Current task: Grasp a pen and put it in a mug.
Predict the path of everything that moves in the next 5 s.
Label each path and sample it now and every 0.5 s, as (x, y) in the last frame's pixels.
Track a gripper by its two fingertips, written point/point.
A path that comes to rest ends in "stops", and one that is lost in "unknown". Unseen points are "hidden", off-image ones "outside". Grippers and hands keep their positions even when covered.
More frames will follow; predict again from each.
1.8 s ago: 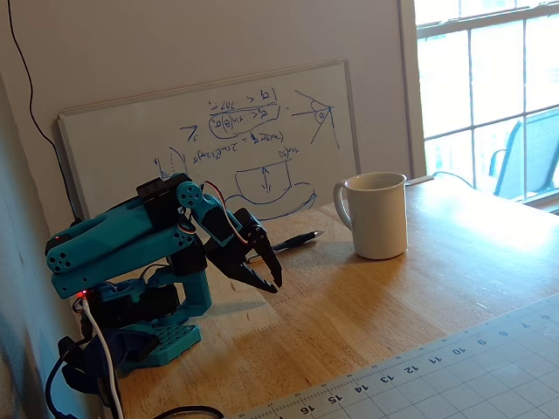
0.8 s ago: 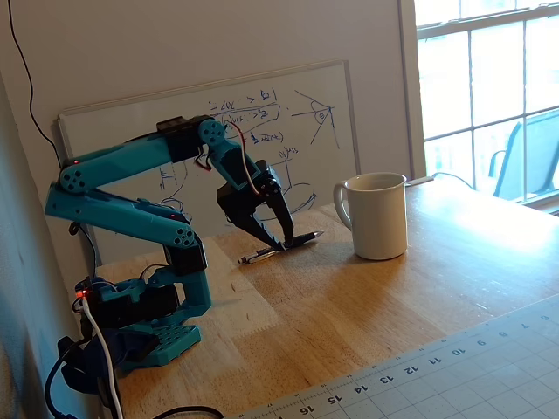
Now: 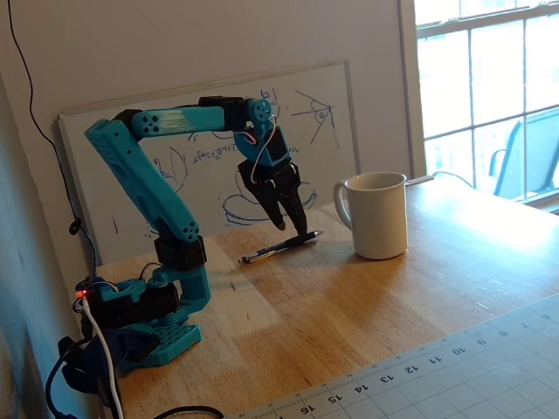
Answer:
black and silver pen: (281, 247) (281, 247) (281, 247) (280, 247) (281, 247) (282, 248) (281, 246) (280, 217) (287, 163) (302, 134) (317, 106)
gripper: (285, 232)/(302, 237) (273, 229)/(287, 238) (269, 237)/(284, 245) (270, 249)/(285, 256) (266, 250)/(281, 257) (264, 252)/(276, 257) (264, 254)/(268, 256) (267, 226)/(271, 228) (261, 176)/(268, 177) (301, 190)/(308, 184) (326, 126)/(325, 118)

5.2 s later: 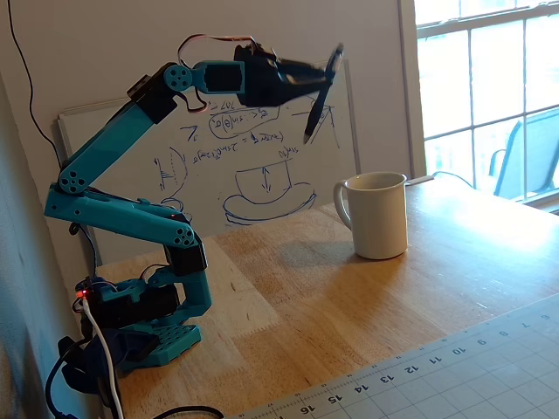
black and silver pen: (323, 94) (328, 82) (338, 86) (356, 109) (369, 93) (376, 123) (383, 154) (381, 172) (378, 190) (376, 209) (376, 209)
gripper: (333, 80)/(329, 75) (334, 34)/(328, 31) (346, 68)/(341, 65) (366, 95)/(361, 92) (383, 74)/(377, 71) (400, 113)/(394, 110) (393, 139)/(388, 135) (386, 139)/(379, 134) (380, 128)/(363, 118) (368, 125)/(350, 114) (367, 173)/(354, 159)

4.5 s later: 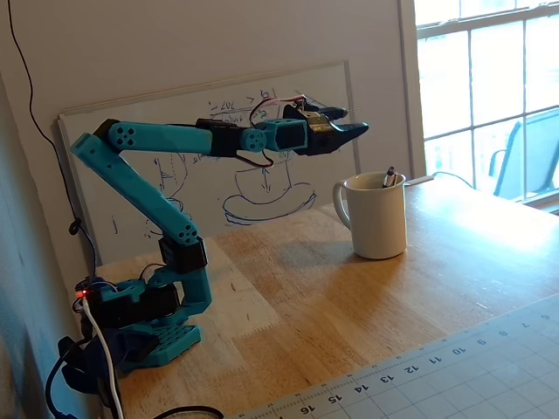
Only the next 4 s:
gripper: (368, 125)/(350, 114) (367, 173)/(354, 159) (355, 153)/(347, 136) (343, 172)/(343, 154) (324, 214)/(325, 213) (286, 279)/(287, 279) (276, 289)/(276, 289) stops

